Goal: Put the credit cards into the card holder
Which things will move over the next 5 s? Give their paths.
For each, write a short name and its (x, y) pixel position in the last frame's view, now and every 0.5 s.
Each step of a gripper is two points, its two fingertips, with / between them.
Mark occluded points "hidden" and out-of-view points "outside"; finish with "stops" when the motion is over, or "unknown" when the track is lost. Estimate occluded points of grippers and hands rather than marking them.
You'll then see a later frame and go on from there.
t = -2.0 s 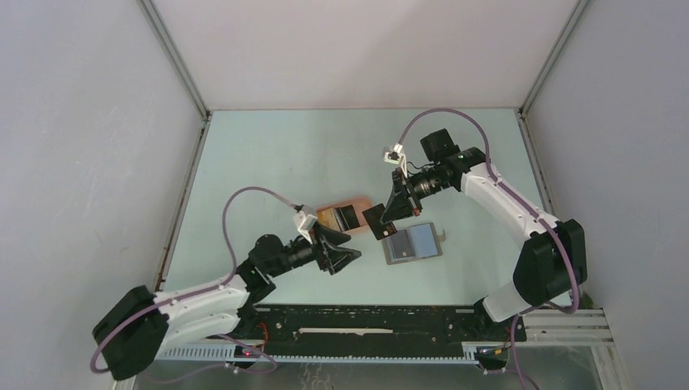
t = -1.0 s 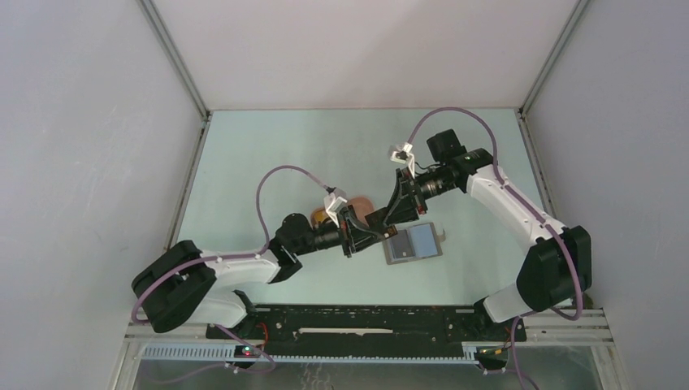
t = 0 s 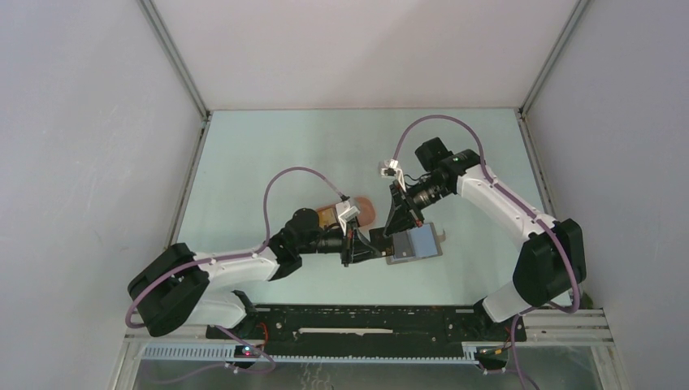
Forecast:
black credit card: (381, 241) (392, 236) (410, 228) (417, 229) (417, 232) (419, 233) (422, 234) (421, 232) (420, 229) (418, 233) (417, 237)
robot's left gripper: (382, 254)/(382, 254) (373, 238)/(377, 246) (390, 253)/(392, 256) (401, 248)/(404, 250) (396, 249)/(399, 251) stops
robot's right gripper: (384, 234)/(384, 234) (397, 222)/(397, 222) (415, 217)/(415, 217) (419, 225)/(419, 225) (421, 223)/(421, 223) (419, 227)/(419, 227) (425, 225)/(425, 225) (424, 225)/(424, 225) (423, 220)/(423, 220) (423, 225)/(423, 225) (420, 231)/(420, 231)

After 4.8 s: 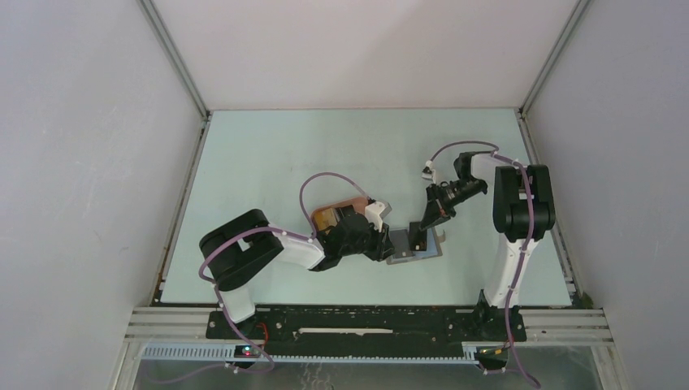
black credit card: (418, 236) (417, 239) (416, 242) (413, 243) (411, 243) (408, 243) (406, 244) hidden hidden hidden hidden
robot's left gripper: (394, 248)/(397, 250) (393, 248)/(397, 250) (393, 248)/(397, 250) (393, 247)/(397, 250) (392, 247)/(396, 250) (391, 246)/(396, 250) (389, 243)/(396, 247) (416, 246)/(422, 251) (419, 249)/(427, 252) (415, 246)/(425, 249) (408, 244)/(418, 247)
robot's right gripper: (420, 229)/(420, 229) (419, 232)/(419, 232) (418, 235)/(418, 235) (414, 238)/(414, 238) (411, 237)/(411, 237) (410, 235)/(410, 235) (405, 235)/(408, 237) stops

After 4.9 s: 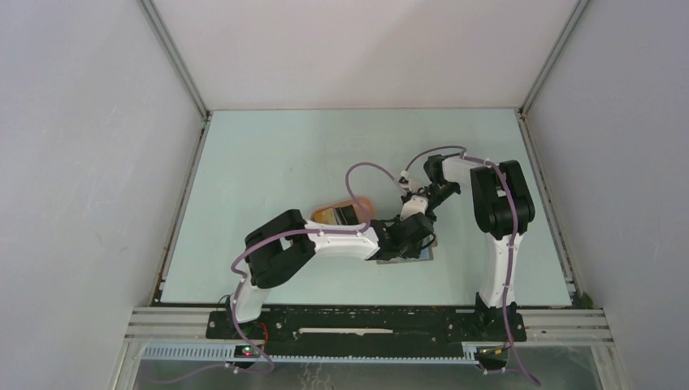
robot's left gripper: (408, 244)/(418, 247) (406, 236)/(415, 239) (384, 235)/(390, 237) (377, 241)/(378, 241) (377, 247)/(377, 247) (379, 247)/(379, 247) (378, 242)/(380, 243) (352, 224)/(360, 227) (304, 213)/(331, 221) (302, 227)/(324, 226) (306, 231)/(322, 228)
robot's right gripper: (402, 237)/(406, 238) (400, 234)/(404, 235) (403, 231)/(407, 231) (409, 235)/(409, 235) (405, 239)/(405, 239) (402, 239)/(402, 239) (409, 225)/(409, 225) (410, 202)/(411, 201) (384, 168)/(388, 157) (347, 204)/(353, 198) (340, 213)/(354, 207)

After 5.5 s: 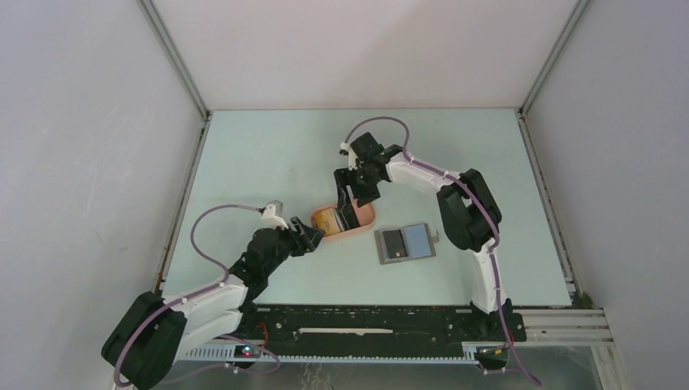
orange credit card with black stripe: hidden hidden hidden hidden hidden hidden hidden (349, 218) (351, 217) (353, 212) (357, 205)
robot's right gripper: (340, 210)/(357, 206) (337, 215)/(356, 211) (334, 217)/(350, 215) (336, 214)/(349, 214) (333, 210)/(343, 211) (329, 219)/(339, 220) (331, 225)/(342, 225) (335, 222)/(344, 223) (340, 217)/(349, 219) (347, 212)/(353, 213) (357, 210)/(357, 210)

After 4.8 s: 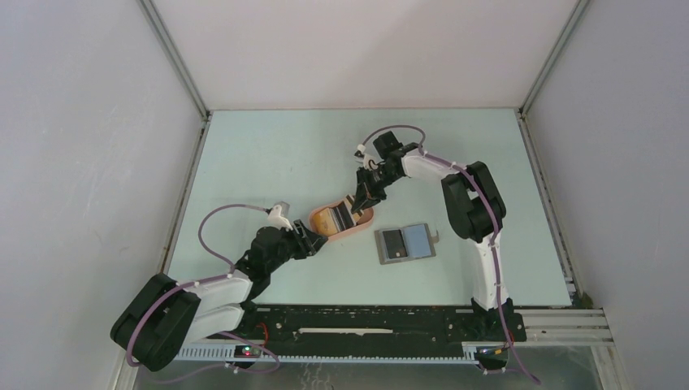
orange credit card with black stripe: (354, 209) (361, 200) (368, 191) (379, 202) (386, 209) (386, 209) (386, 210) (391, 223) (396, 235) stops
robot's left gripper: (317, 239)/(326, 237) (316, 236)/(327, 234) (312, 226)/(326, 229) (342, 224)/(351, 239) (371, 196)/(374, 203) (380, 199)/(381, 202) (376, 197)/(376, 197) (378, 218)/(378, 218) (392, 223)/(392, 223) stops
robot's right gripper: (353, 211)/(353, 211) (364, 206)/(364, 206) (371, 193)/(371, 193) (392, 210)/(392, 210) (389, 214)/(389, 214) (388, 213)/(388, 213) (391, 217)/(390, 209) (416, 219)/(419, 215) (424, 235)/(427, 234) (428, 239)/(429, 238) (428, 240)/(430, 240)

